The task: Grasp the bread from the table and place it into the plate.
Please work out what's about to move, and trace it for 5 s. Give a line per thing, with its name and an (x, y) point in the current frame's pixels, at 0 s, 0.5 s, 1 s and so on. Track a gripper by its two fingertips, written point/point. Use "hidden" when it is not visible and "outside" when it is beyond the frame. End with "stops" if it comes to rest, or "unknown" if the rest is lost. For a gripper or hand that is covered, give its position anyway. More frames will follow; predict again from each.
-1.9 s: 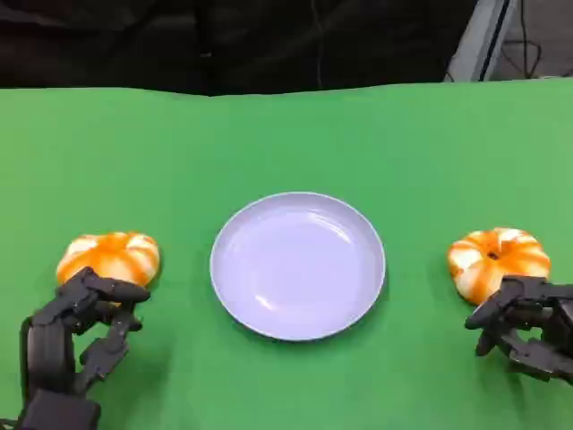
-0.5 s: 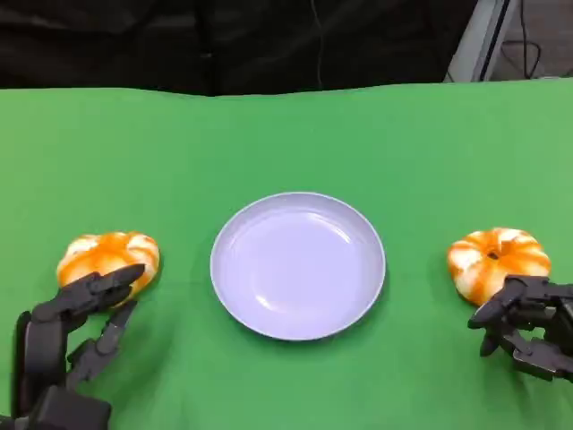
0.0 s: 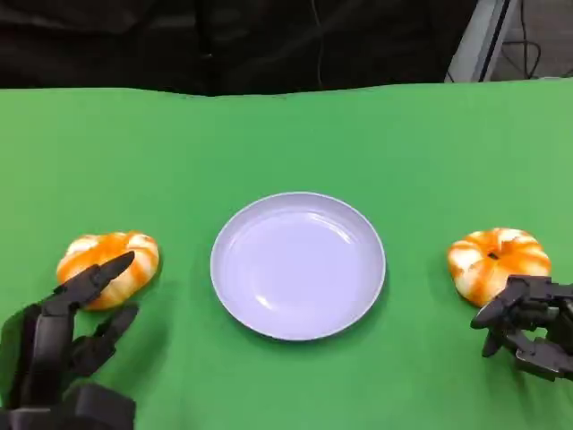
orange striped bread: (108, 270) (99, 262) (104, 265) stops
left gripper: (137, 306)/(133, 254) (130, 305)/(125, 243) (146, 302)/(137, 234) (152, 298)/(139, 226) (122, 295)/(109, 222) (125, 305)/(107, 219) (130, 300)/(115, 215) (137, 300)/(126, 217) (139, 304)/(134, 225) (132, 304)/(136, 230) (124, 303)/(135, 233)

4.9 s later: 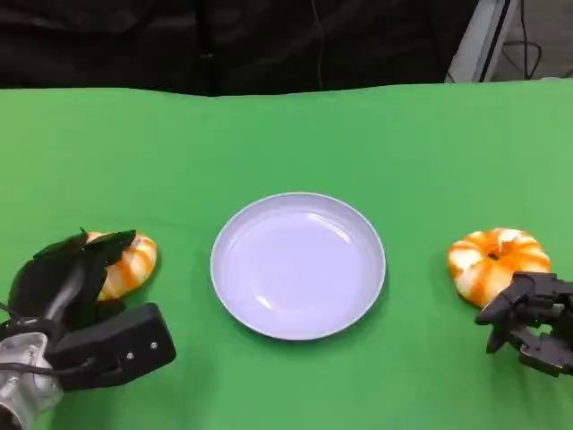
orange striped bread: (108, 266) (106, 263) (104, 261) (104, 259) (113, 245) (145, 227) (180, 214) (229, 219) (265, 222) (286, 226) (302, 233)
left gripper: (124, 305)/(135, 232) (122, 298)/(132, 236) (119, 291)/(129, 241) (120, 291)/(128, 240) (132, 281)/(137, 228) (161, 266)/(168, 211) (193, 255)/(204, 199) (239, 260)/(253, 207) (272, 263)/(290, 211) (292, 267)/(311, 215) (307, 274)/(327, 222)

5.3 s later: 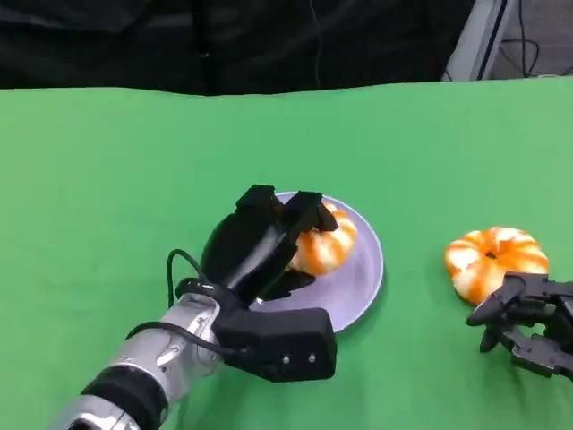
orange striped bread: (311, 237) (311, 240) (311, 244) (313, 245) (313, 249) (312, 255) (312, 262) stops
left gripper: (315, 279)/(337, 227) (315, 280)/(337, 229) (314, 283)/(338, 232) (316, 284)/(341, 234) (314, 290)/(343, 235) (314, 295)/(339, 231) (316, 300)/(333, 225) (302, 303)/(310, 221) (278, 304)/(277, 218) (248, 298)/(243, 217) (213, 304)/(203, 225)

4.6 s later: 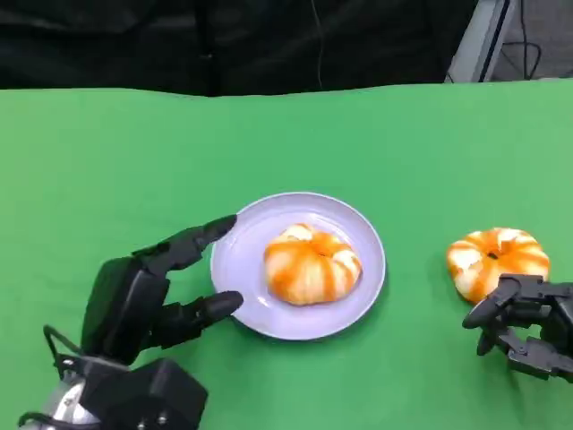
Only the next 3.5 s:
left gripper: (243, 297)/(236, 217) (206, 305)/(195, 227) (180, 302)/(172, 233) (161, 291)/(161, 237) (145, 284)/(154, 243) (144, 286)/(156, 258) (142, 289)/(159, 274) (141, 291)/(161, 286)

